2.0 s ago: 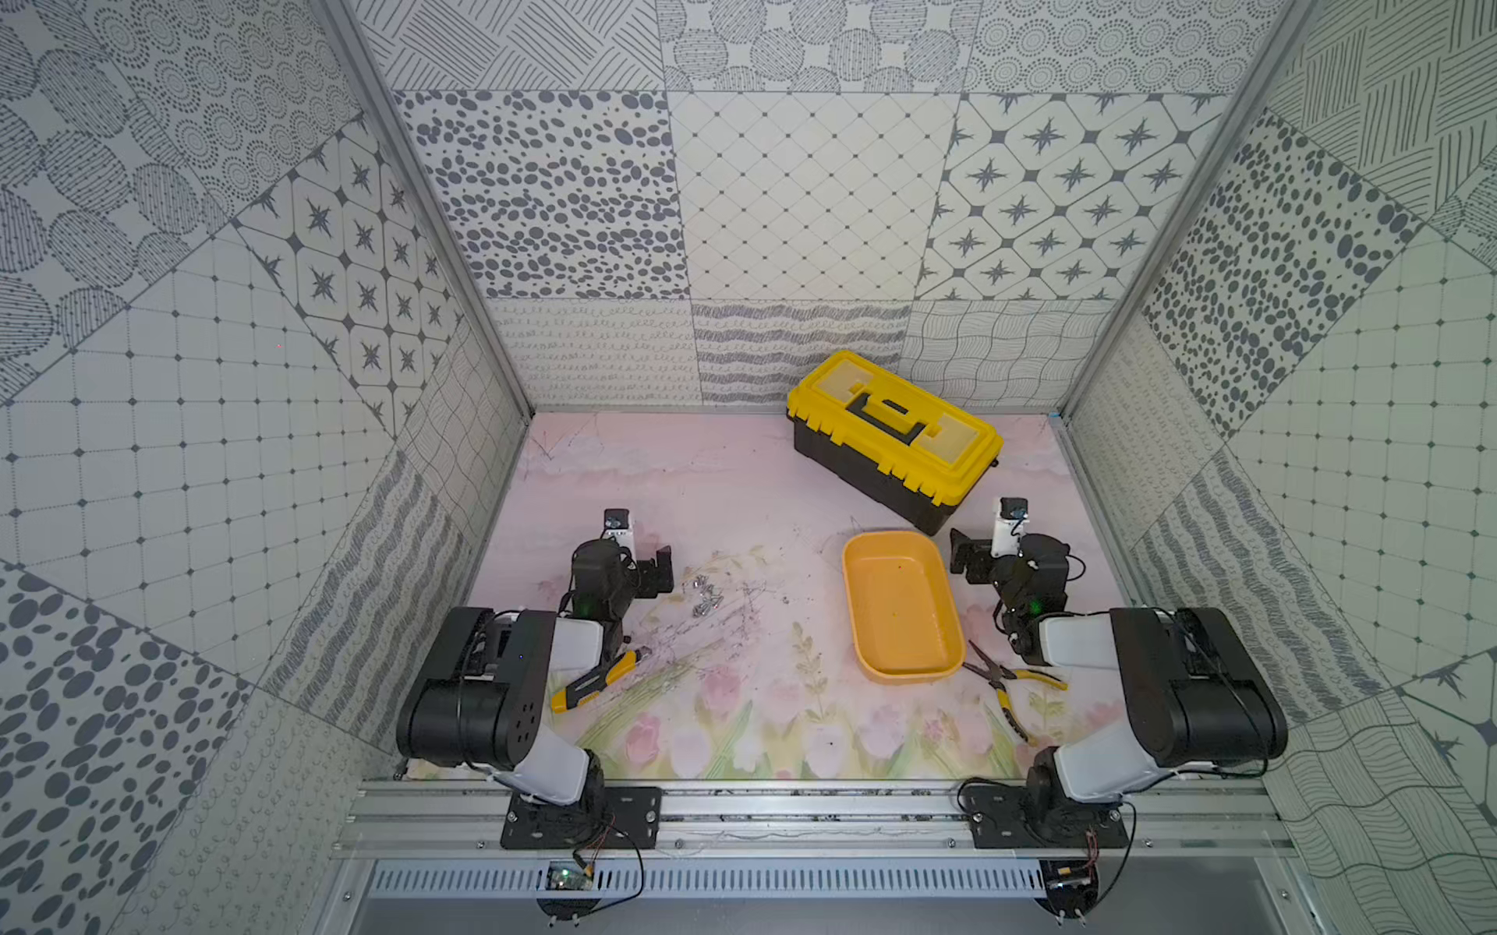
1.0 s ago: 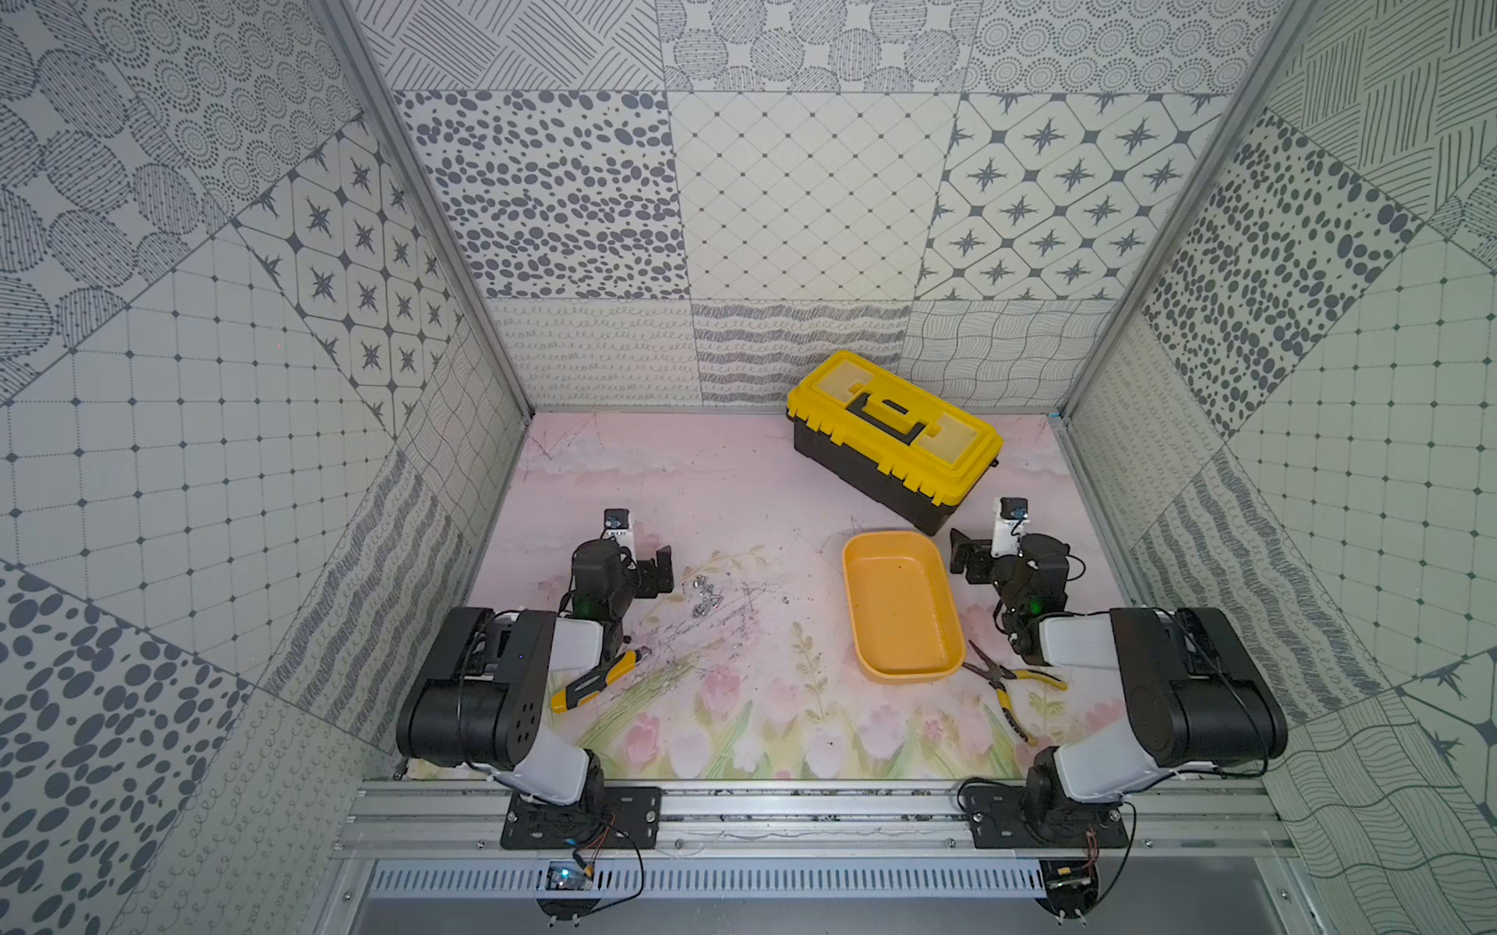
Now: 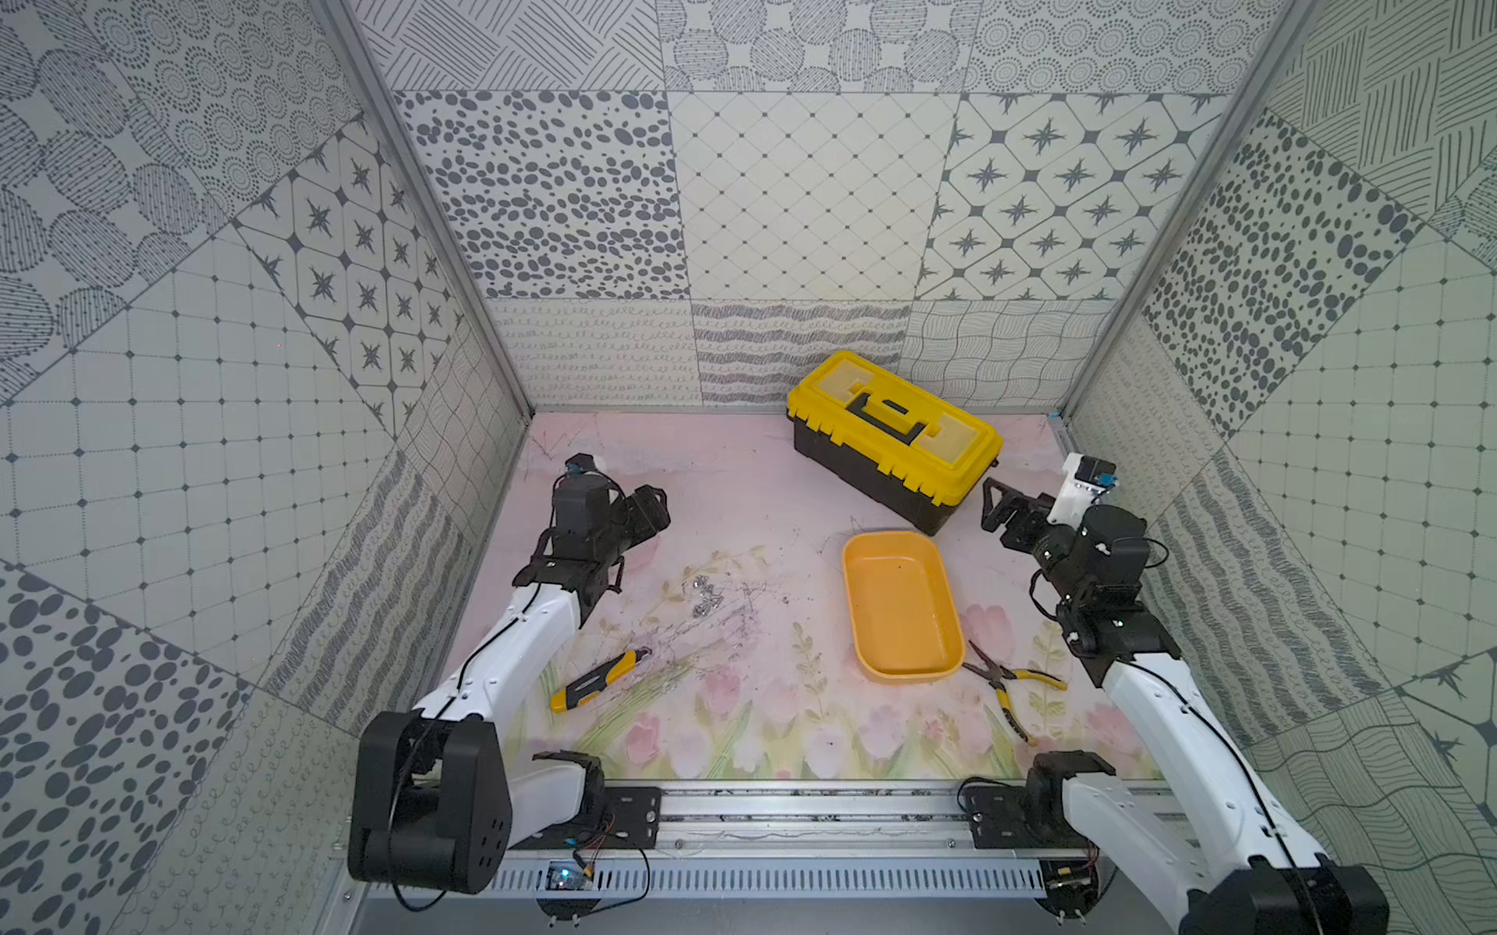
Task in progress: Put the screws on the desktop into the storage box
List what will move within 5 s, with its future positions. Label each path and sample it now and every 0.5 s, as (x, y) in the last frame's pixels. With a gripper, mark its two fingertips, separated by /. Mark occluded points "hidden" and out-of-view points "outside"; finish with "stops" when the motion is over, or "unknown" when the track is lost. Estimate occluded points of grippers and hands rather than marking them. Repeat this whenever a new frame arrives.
small silver screw: (699, 582) (699, 582) hidden (699, 582) (699, 582) (699, 582) (697, 580) (695, 575) hidden (912, 619) (924, 629)
left gripper: (636, 498)/(664, 493) (657, 589)/(699, 580) (669, 603)/(704, 594) (676, 588)/(706, 581) (680, 585)/(706, 578) (682, 584)/(705, 577) (690, 583)/(700, 579) (715, 573)/(722, 572) (792, 571)/(803, 572) (875, 600)/(896, 604) (765, 568)/(795, 570)
right gripper: (987, 482)/(1020, 493) (907, 587)/(929, 575) (915, 610)/(933, 596) (912, 610)/(931, 598) (912, 610)/(931, 598) (912, 610)/(931, 598) (912, 610)/(931, 598) (917, 605)/(936, 594) (933, 596)/(955, 584) (955, 596)/(978, 582) (882, 577)/(901, 561)

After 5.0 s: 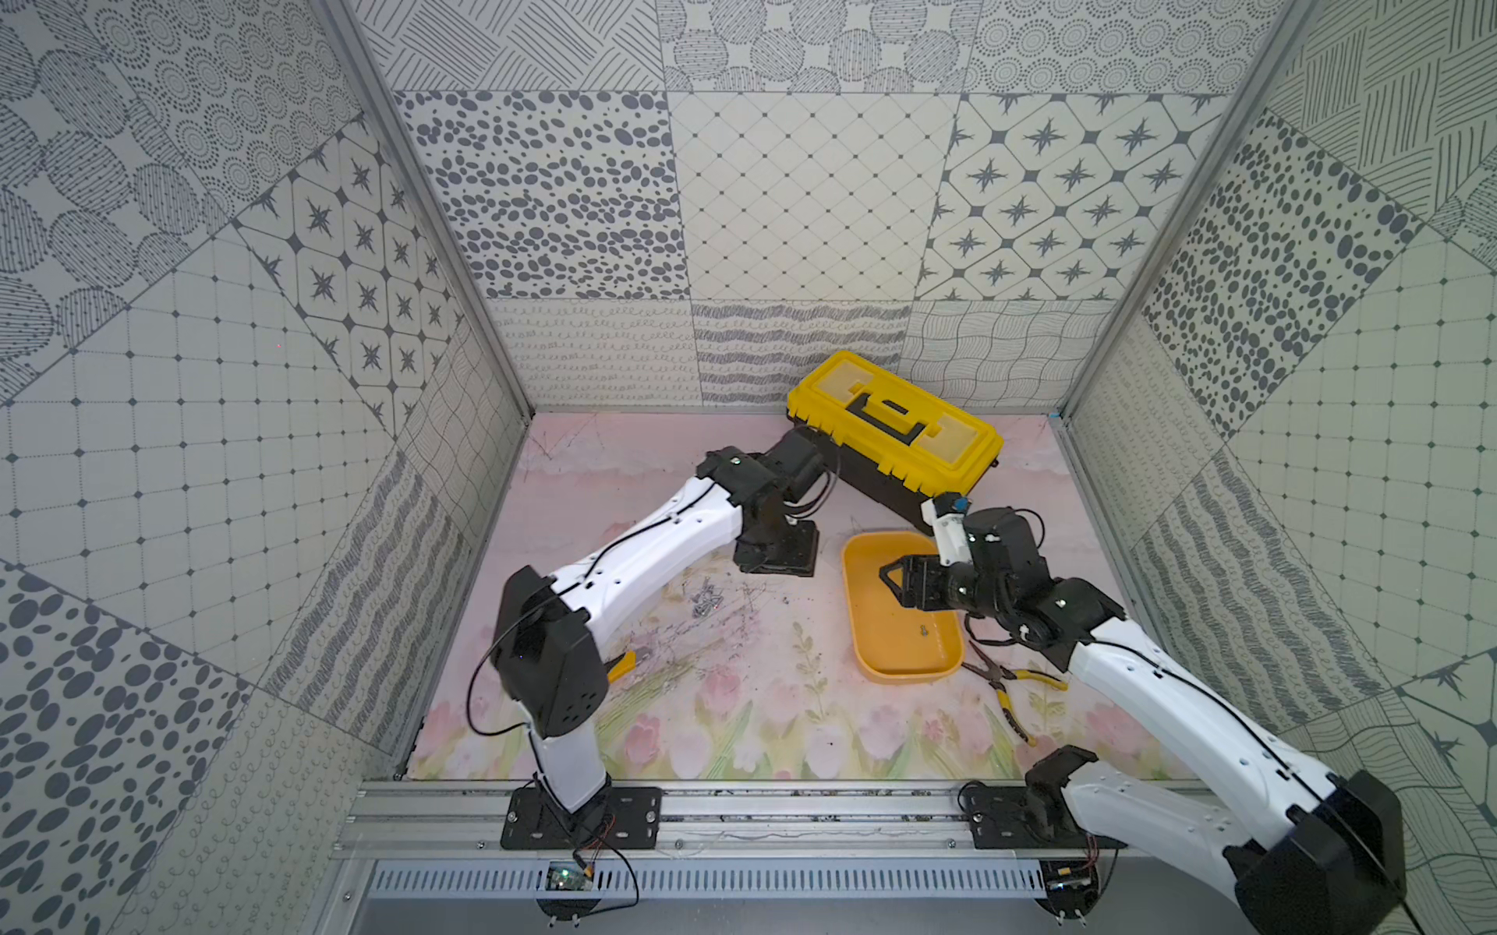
small silver screw: (711, 601) (711, 601) hidden hidden hidden hidden hidden hidden hidden hidden (889, 601)
left gripper: (765, 568)/(795, 570) (641, 622)/(671, 619) (615, 624)/(646, 617) (613, 622)/(643, 615) (611, 620)/(641, 613) (610, 619)/(641, 612) (613, 619)/(644, 612) (615, 619)/(645, 612) (625, 621)/(657, 614) (638, 627)/(671, 620) (651, 623)/(686, 617)
right gripper: (882, 577)/(901, 561) (746, 605)/(741, 580) (713, 612)/(704, 584) (711, 615)/(702, 588) (709, 617)/(700, 591) (711, 613)/(703, 597) (714, 608)/(712, 601) (731, 608)/(727, 601) (845, 572)/(842, 565) (884, 588)/(878, 569) (887, 585)/(879, 561)

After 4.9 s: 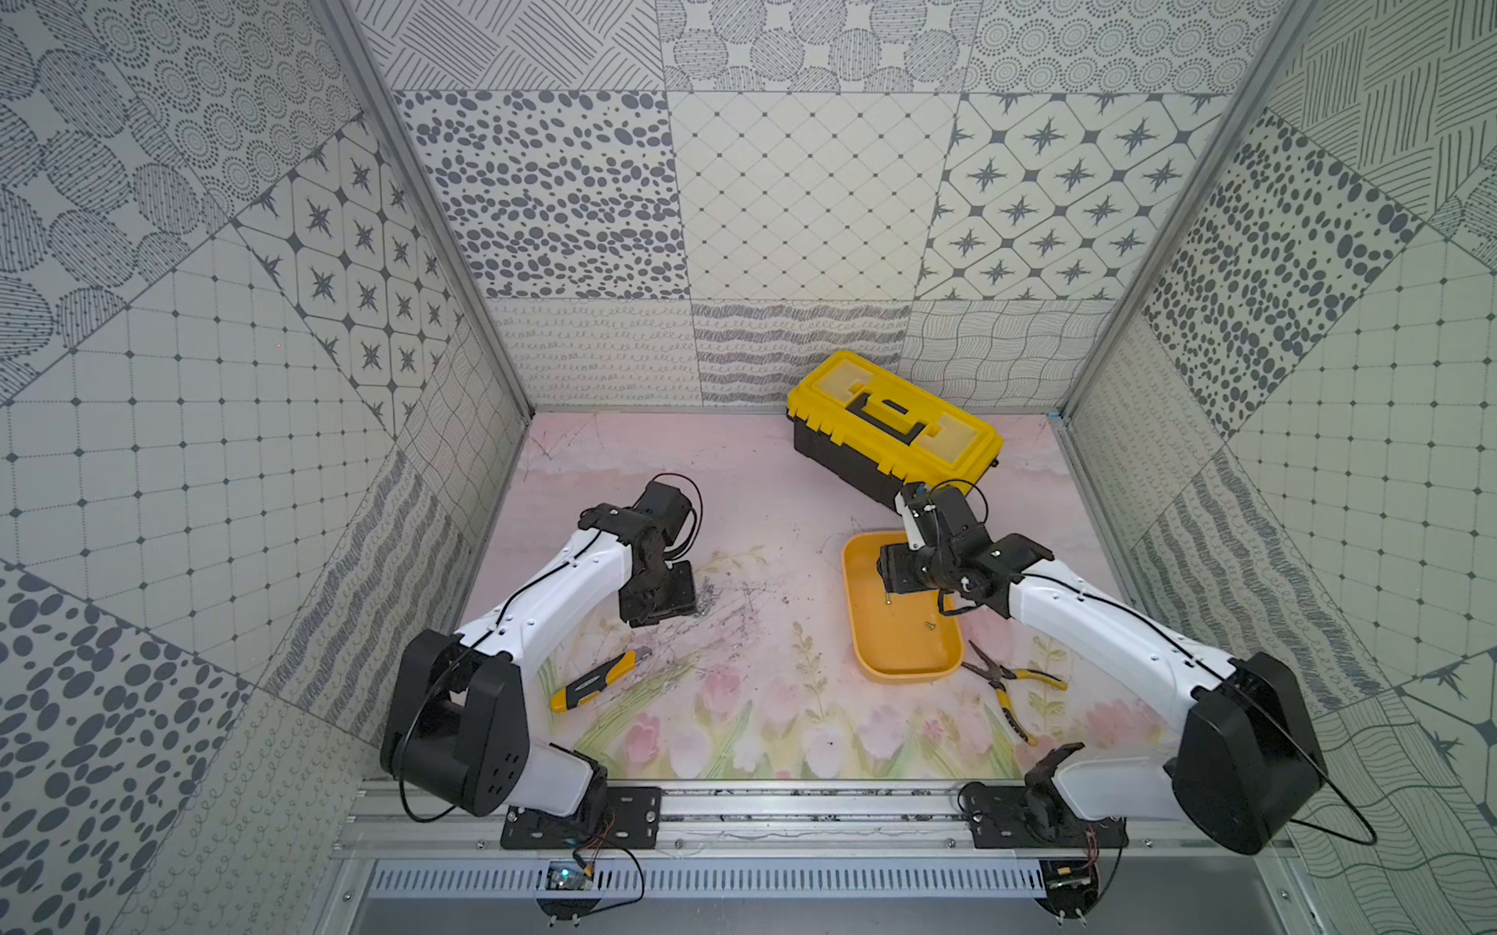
left gripper: (648, 624)/(683, 617) (665, 620)/(696, 615) (688, 616)/(715, 611) (698, 616)/(722, 612) (692, 615)/(717, 611) (686, 611)/(712, 607) (684, 619)/(709, 614) (687, 623)/(712, 619) (695, 629)/(719, 625) (704, 632)/(721, 629) (739, 617)/(748, 616)

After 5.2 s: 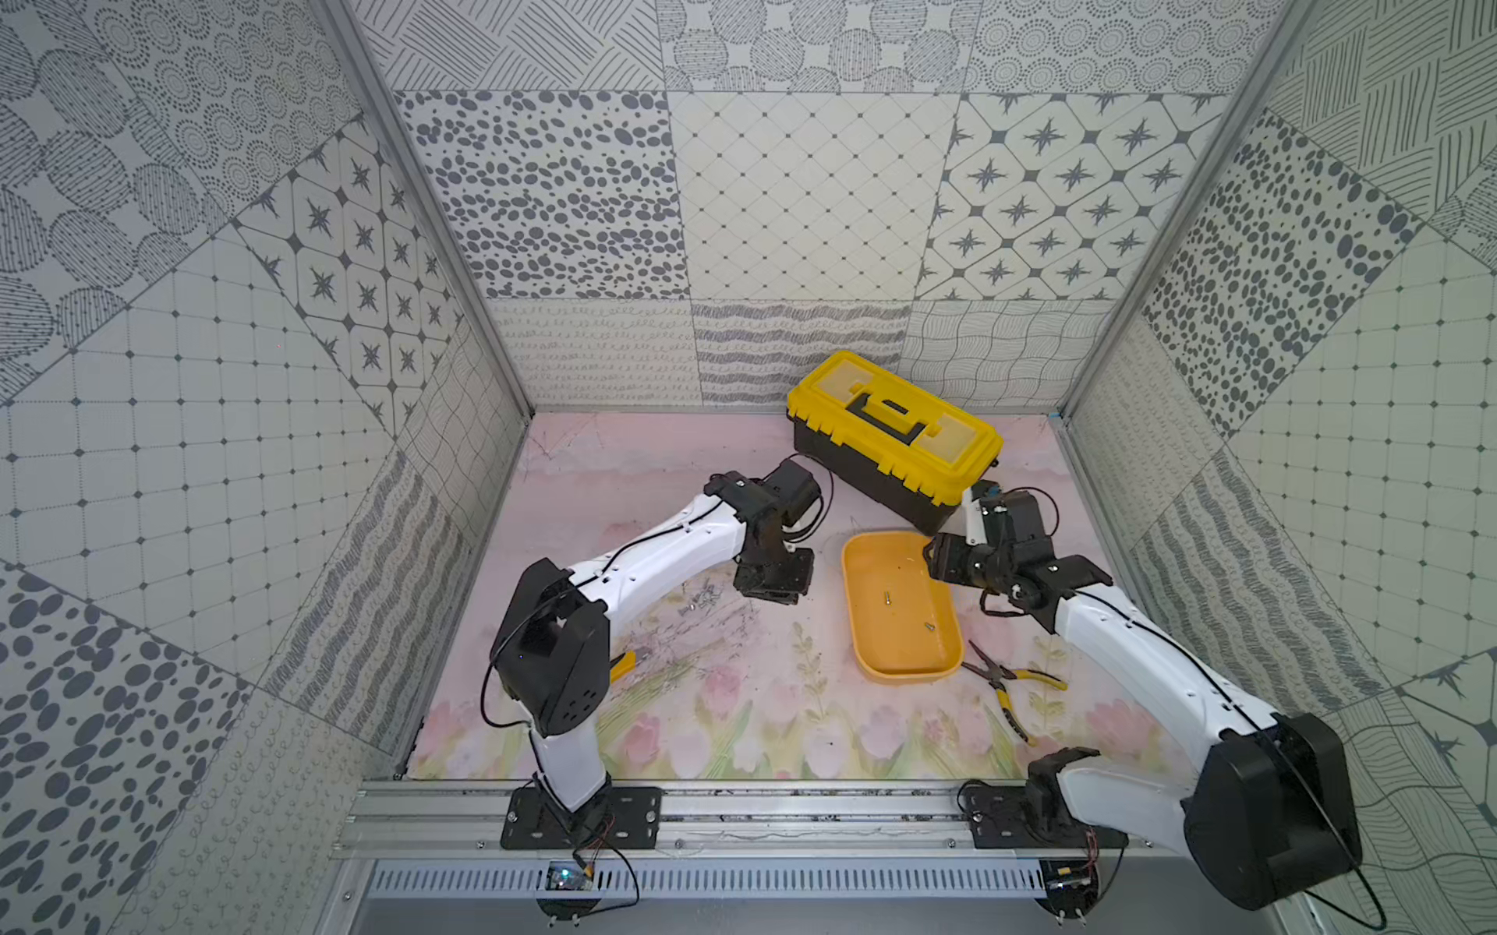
left gripper: (774, 601)/(784, 601) (849, 604)/(862, 605) (805, 591)/(830, 594) (639, 623)/(675, 608) (618, 634)/(655, 614) (615, 636)/(653, 615) (615, 636)/(653, 615) (615, 636)/(653, 615) (615, 636)/(653, 615) (620, 633)/(657, 615) (636, 629)/(674, 617)
right gripper: (929, 570)/(926, 547) (945, 576)/(944, 553) (901, 580)/(896, 559) (762, 610)/(753, 589) (727, 614)/(716, 593) (714, 616)/(705, 595) (706, 609)/(697, 592) (705, 605)/(700, 598) (718, 612)/(713, 605) (779, 591)/(774, 584) (898, 596)/(894, 589)

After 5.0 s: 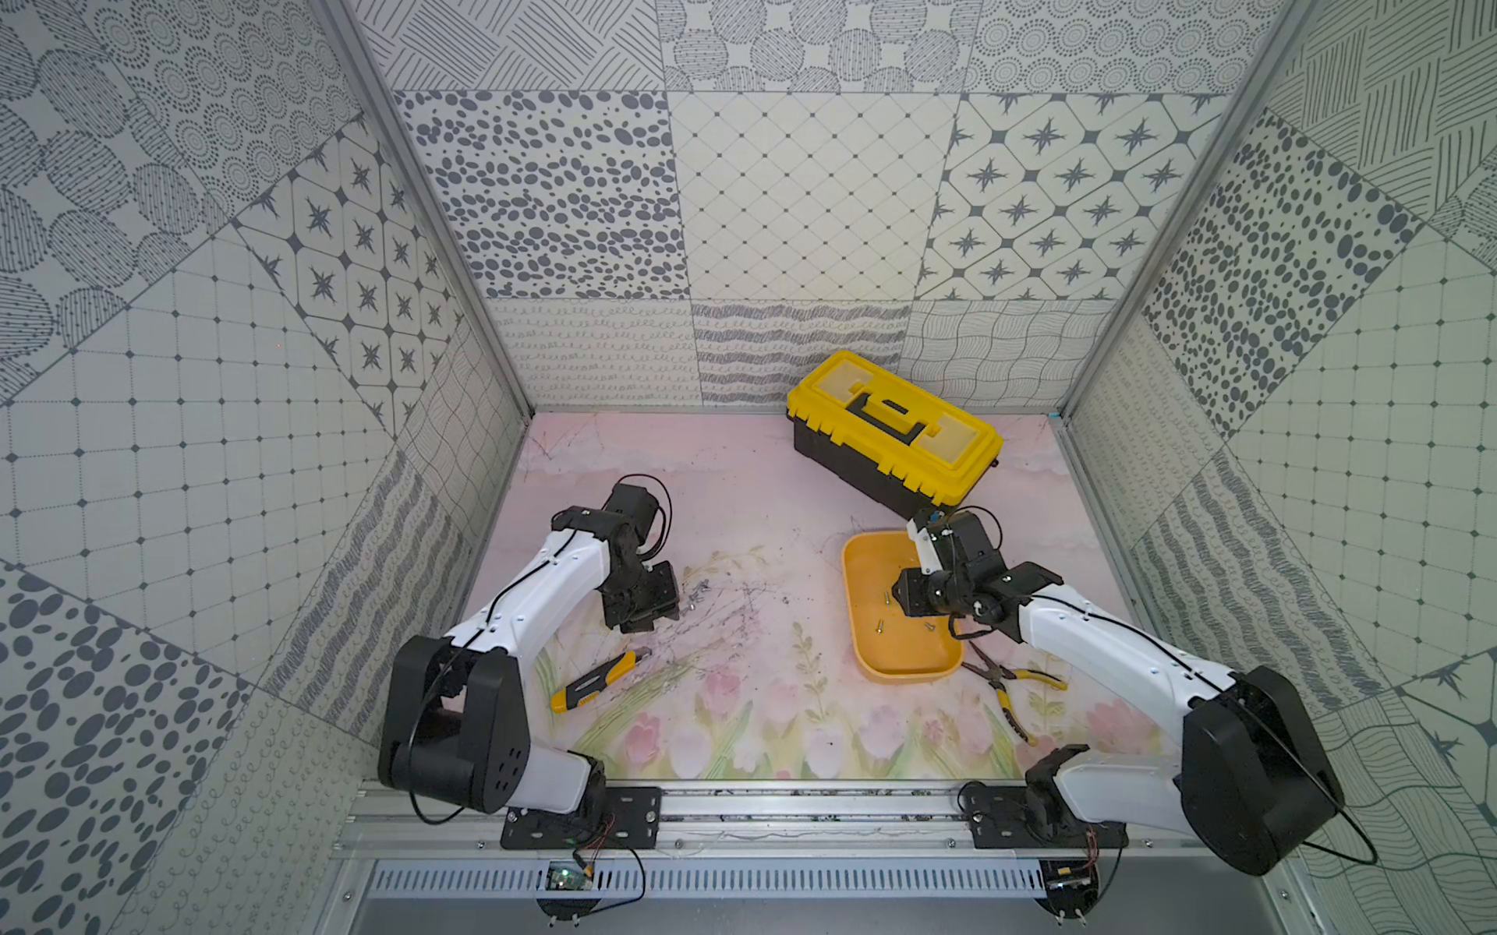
left gripper: (636, 629)/(674, 617) (643, 615)/(678, 608) (650, 623)/(680, 616) (654, 627)/(683, 620) (657, 619)/(685, 615) (655, 620)/(683, 615) (657, 622)/(681, 617) (667, 624)/(676, 622) (671, 617)/(681, 614) (734, 613)/(744, 611) (843, 622)/(857, 624)
right gripper: (898, 596)/(894, 589) (889, 601)/(879, 582) (886, 601)/(876, 583) (884, 601)/(875, 584) (884, 601)/(875, 584) (884, 601)/(875, 585) (884, 603)/(875, 587) (885, 603)/(876, 587) (888, 601)/(879, 585) (908, 590)/(901, 572) (935, 578)/(930, 557)

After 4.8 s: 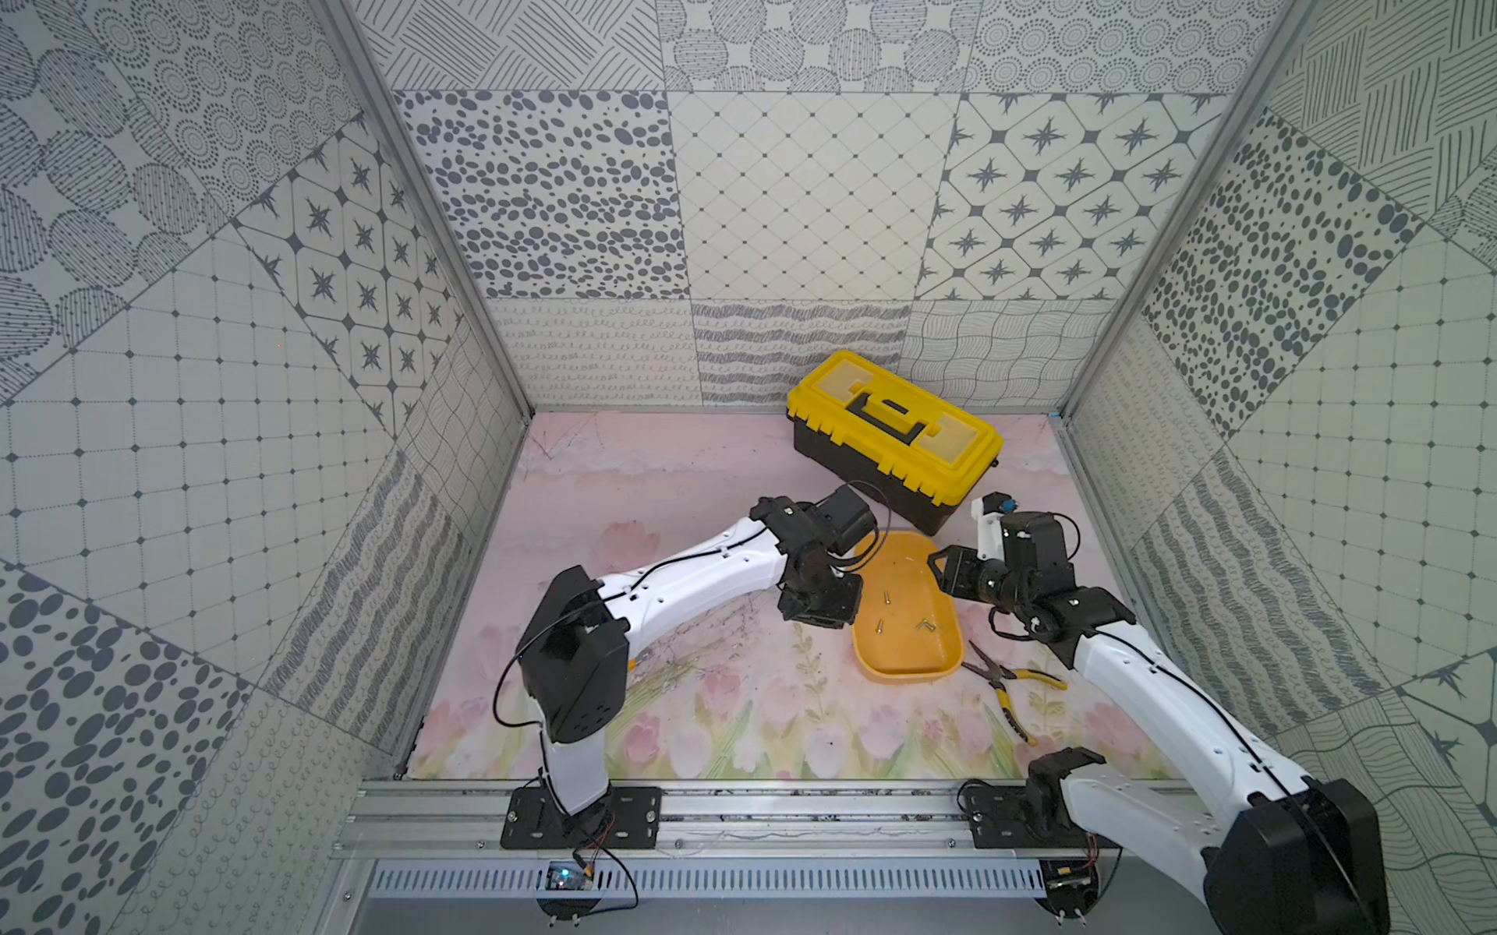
small silver screw: hidden hidden (695, 596) (695, 596) (695, 596) (695, 596) hidden hidden hidden hidden (889, 591)
left gripper: (819, 624)/(828, 624) (879, 619)/(901, 624) (719, 591)/(748, 587) (608, 621)/(642, 606) stops
right gripper: (933, 577)/(929, 556) (938, 580)/(933, 559) (860, 584)/(851, 565) (750, 603)/(738, 584) (718, 603)/(707, 585) (706, 603)/(697, 587) (701, 599)/(695, 591) (707, 597)/(702, 590) (759, 577)/(755, 570) (817, 577)/(811, 567) (875, 583)/(866, 568)

